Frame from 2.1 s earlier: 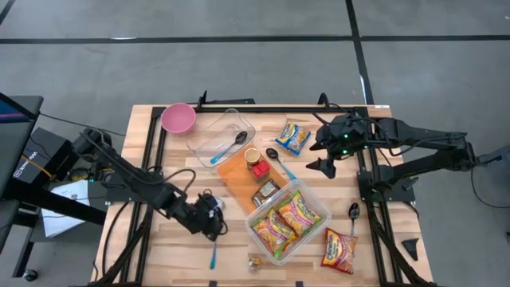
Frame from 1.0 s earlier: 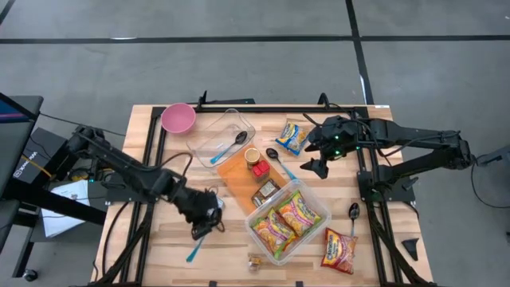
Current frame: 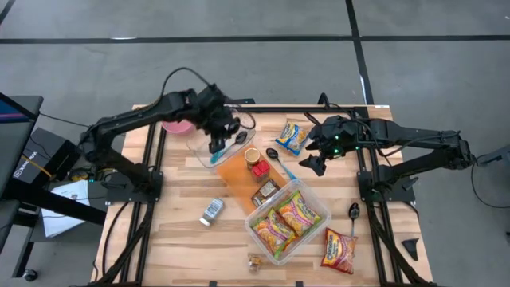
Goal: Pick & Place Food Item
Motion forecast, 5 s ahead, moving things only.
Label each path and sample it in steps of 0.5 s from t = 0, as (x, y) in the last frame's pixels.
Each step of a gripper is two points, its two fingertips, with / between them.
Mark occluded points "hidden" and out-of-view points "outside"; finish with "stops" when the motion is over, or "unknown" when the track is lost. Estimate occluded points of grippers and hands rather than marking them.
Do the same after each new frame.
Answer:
robot's left gripper: (231, 138)/(231, 138) (228, 129)/(228, 129) (229, 133)/(229, 133) (231, 136)/(231, 136) (231, 137)/(231, 137) (230, 135)/(230, 137) (230, 125)/(230, 130) (217, 132)/(219, 138) (211, 147)/(214, 156) (204, 155)/(210, 166) (202, 191)/(211, 203)

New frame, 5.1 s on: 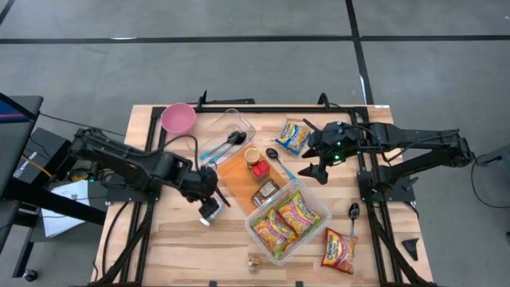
spice bottle with white cap: (212, 211) (212, 211) (212, 211) (212, 211) (211, 211) (209, 206) (210, 198) (248, 161) (272, 132) (273, 124) (274, 127)
robot's left gripper: (205, 196)/(215, 208) (207, 199)/(220, 214) (208, 200)/(223, 213) (207, 199)/(222, 210) (212, 200)/(222, 207) (213, 197)/(221, 201) (205, 193)/(213, 191) (250, 149)/(252, 142) (270, 127)/(270, 118) (269, 118)/(268, 110) (272, 122)/(271, 113)
robot's right gripper: (298, 174)/(302, 158) (298, 174)/(302, 158) (299, 175)/(302, 159) (299, 177)/(302, 161) (299, 176)/(301, 160) (299, 176)/(301, 160) (303, 179)/(305, 163) (298, 175)/(300, 158) (285, 148)/(292, 128) (275, 143)/(283, 122) (276, 142)/(285, 121)

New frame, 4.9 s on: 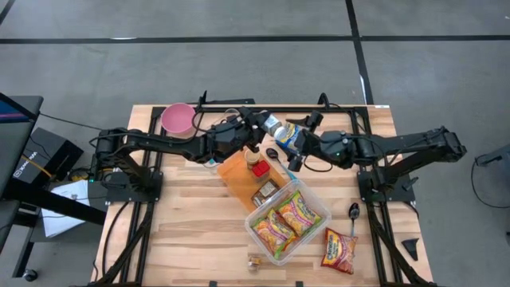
spice bottle with white cap: (273, 127) (275, 130) (275, 130) (275, 129) (279, 125) (286, 115) (293, 131) (273, 151) (249, 172) (244, 181) (245, 178)
robot's left gripper: (271, 121)/(270, 112) (273, 124)/(272, 115) (273, 124)/(272, 115) (273, 124)/(272, 115) (272, 124)/(272, 114) (272, 125)/(273, 115) (257, 109)/(261, 103) (212, 94)/(220, 92) (193, 95)/(202, 93) (191, 100)/(203, 100) (191, 101)/(202, 101)
robot's right gripper: (276, 142)/(286, 120) (275, 143)/(284, 121) (277, 142)/(283, 124) (278, 140)/(282, 128) (278, 139)/(282, 128) (287, 126)/(295, 116) (299, 137)/(305, 127) (275, 156)/(278, 145) (250, 177)/(251, 166) (244, 187)/(246, 177) (246, 179)/(246, 170)

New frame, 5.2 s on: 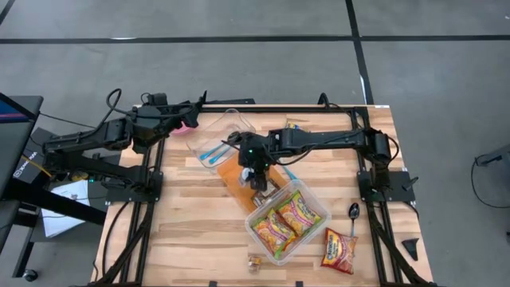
spice bottle with white cap: (245, 176) (243, 176) (233, 167) (233, 168) (236, 170) (238, 167) stops
robot's left gripper: (191, 101)/(202, 101) (191, 101)/(203, 101) (191, 101)/(202, 101) (188, 100)/(200, 100) (181, 99)/(192, 99) stops
robot's right gripper: (246, 180)/(246, 170) (244, 179)/(243, 169) (235, 170)/(235, 160) (234, 172)/(234, 162) (235, 175)/(234, 165) (237, 172)/(237, 163) (237, 171)/(236, 162) (237, 169)/(236, 159) stops

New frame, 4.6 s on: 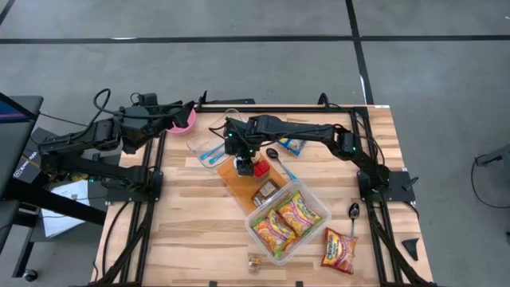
robot's left gripper: (183, 101)/(194, 101) (183, 101)/(194, 101) (183, 101)/(195, 102) (187, 103)/(198, 106) (193, 107)/(204, 111) (203, 115)/(214, 123) (196, 102)/(209, 109) (195, 95)/(208, 100) stops
robot's right gripper: (238, 169)/(238, 158) (239, 169)/(239, 155) (240, 160)/(240, 144) (268, 157)/(267, 140) (284, 148)/(287, 131) (297, 142)/(308, 132) (293, 122)/(306, 125) (292, 120)/(304, 127) (289, 129)/(300, 135) (294, 132)/(300, 135) (293, 135)/(296, 132)

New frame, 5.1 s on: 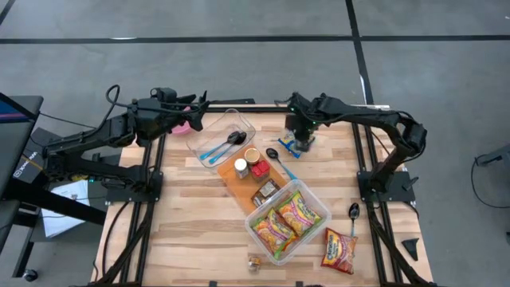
blue and yellow snack bag: (296, 140) (296, 140) (296, 140) (297, 140) (296, 139) (296, 145) (299, 156) (301, 168) (302, 181) (301, 196) (300, 212)
robot's left gripper: (197, 95)/(209, 101) (199, 97)/(211, 103) (199, 97)/(211, 103) (200, 98)/(212, 104) (200, 98)/(212, 104) (200, 98)/(212, 104) (205, 103)/(215, 110) (208, 107)/(217, 115) (210, 109)/(219, 118) stops
robot's right gripper: (295, 138)/(296, 134) (297, 140)/(295, 136) (298, 138)/(296, 134) (300, 144)/(297, 140) (295, 139)/(295, 139) (296, 129)/(296, 129) (302, 135)/(302, 135) (307, 155)/(307, 155) (301, 187)/(301, 187) (299, 207)/(299, 207) (301, 213)/(301, 213)

